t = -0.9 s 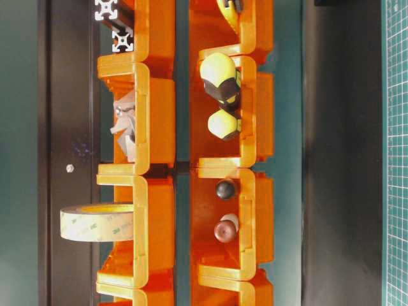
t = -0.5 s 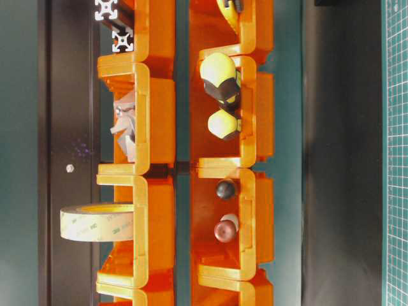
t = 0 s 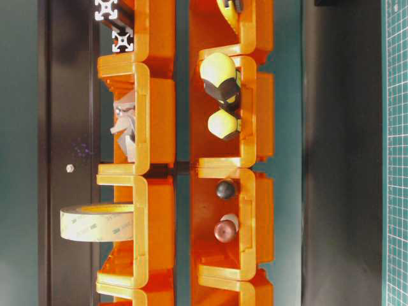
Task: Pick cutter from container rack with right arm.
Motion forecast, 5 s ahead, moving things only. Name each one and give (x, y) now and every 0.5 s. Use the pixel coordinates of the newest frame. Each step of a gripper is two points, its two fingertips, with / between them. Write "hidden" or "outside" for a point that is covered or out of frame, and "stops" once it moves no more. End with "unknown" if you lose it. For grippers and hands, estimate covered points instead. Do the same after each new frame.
yellow utility knife: (231, 11) (231, 11) (231, 11) (231, 11) (231, 11) (228, 11) (214, 16) (211, 44) (208, 72) (302, 161) (360, 204)
robot gripper: outside outside outside outside outside outside outside outside (126, 55)/(176, 52) (253, 159)/(291, 145) (338, 211)/(369, 196)

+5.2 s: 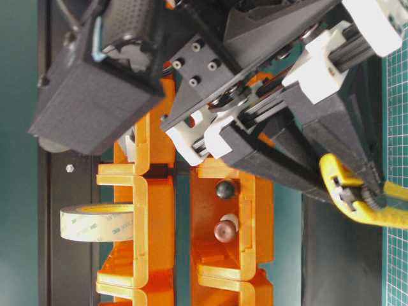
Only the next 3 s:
yellow utility knife: (363, 198) (383, 174) hidden hidden hidden hidden hidden
robot gripper: (349, 205)/(381, 194) (382, 189)/(407, 171) outside outside outside outside outside

